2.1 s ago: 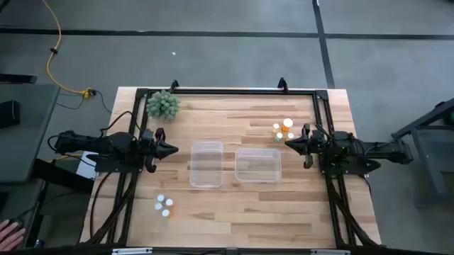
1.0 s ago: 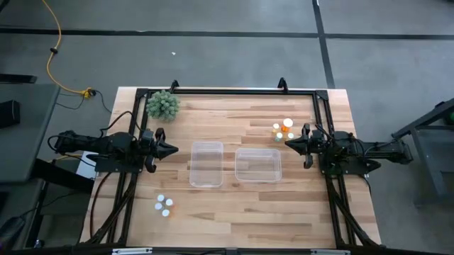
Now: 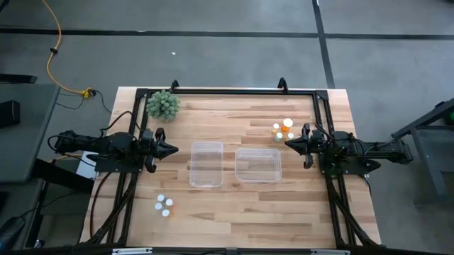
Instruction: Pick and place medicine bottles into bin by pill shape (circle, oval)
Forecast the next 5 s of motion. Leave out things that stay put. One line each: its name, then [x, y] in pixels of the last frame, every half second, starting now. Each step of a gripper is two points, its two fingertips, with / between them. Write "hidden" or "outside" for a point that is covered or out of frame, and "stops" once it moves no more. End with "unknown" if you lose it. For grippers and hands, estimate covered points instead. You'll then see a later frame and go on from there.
robot's left gripper: [178, 150]/[178, 150] [178, 150]/[178, 150] [178, 150]/[178, 150] [178, 150]/[178, 150] [178, 150]/[178, 150] [178, 150]/[178, 150] [176, 146]/[176, 147] [180, 148]/[176, 158] [175, 179]/[171, 191] [166, 195]/[163, 207] [167, 190]/[164, 203]

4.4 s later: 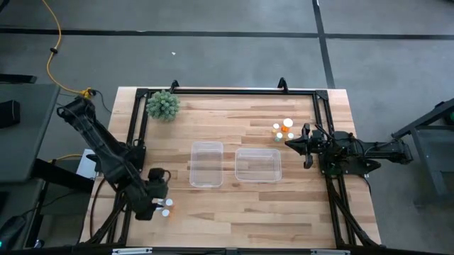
robot's left gripper: [166, 195]/[163, 207] [166, 190]/[164, 202] [172, 191]/[168, 203] [175, 195]/[171, 207] [174, 196]/[174, 208] [170, 197]/[171, 209] [170, 194]/[170, 206] [171, 196]/[171, 203] [172, 197]/[171, 203] [191, 176]/[190, 183] [199, 156]/[199, 161]

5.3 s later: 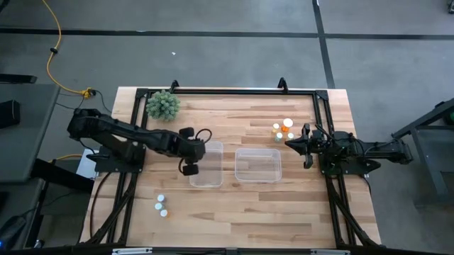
robot's left gripper: [198, 149]/[199, 155] [198, 148]/[199, 153] [199, 149]/[200, 154] [200, 147]/[200, 157] [203, 140]/[205, 151] [188, 145]/[189, 156] stops
robot's right gripper: [284, 143]/[284, 143] [284, 143]/[284, 143] [284, 143]/[284, 143] [284, 143]/[284, 143] [284, 143]/[284, 143] [284, 143]/[284, 143] [284, 143]/[284, 143] [286, 138]/[286, 138] [291, 126]/[291, 126] [272, 122]/[273, 121] [269, 125]/[277, 120]

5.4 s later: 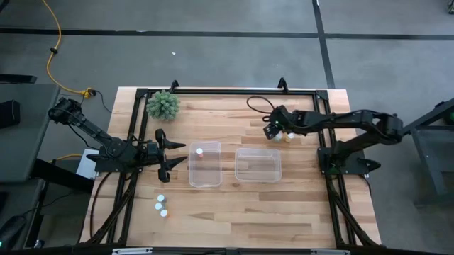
yellow medicine bottle with white cap: hidden hidden hidden hidden [248, 143] [243, 151] [242, 151] hidden hidden hidden hidden
robot's right gripper: [271, 126]/[279, 122] [272, 130]/[280, 126] [274, 129]/[278, 126] [267, 127]/[270, 124] [245, 149]/[246, 145] [244, 153]/[246, 149] [244, 153]/[245, 148] [226, 164]/[227, 159] [214, 156]/[215, 151] [216, 153]/[217, 149] [217, 155]/[219, 148]

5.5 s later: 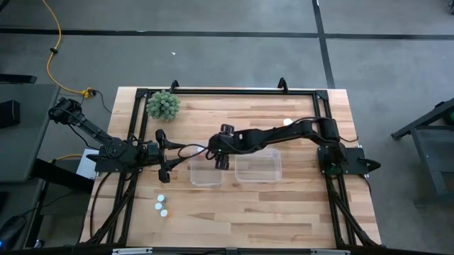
robot's left gripper: [186, 146]/[188, 157] [186, 145]/[188, 156] [186, 147]/[188, 157] [186, 146]/[188, 157] [186, 146]/[188, 157] [186, 146]/[188, 157] [186, 147]/[188, 157] [188, 176]/[185, 187] [173, 213]/[168, 224] [168, 209]/[163, 219] [168, 209]/[162, 219]
robot's right gripper: [215, 152]/[217, 142] [230, 150]/[233, 139] [243, 148]/[246, 138] stops

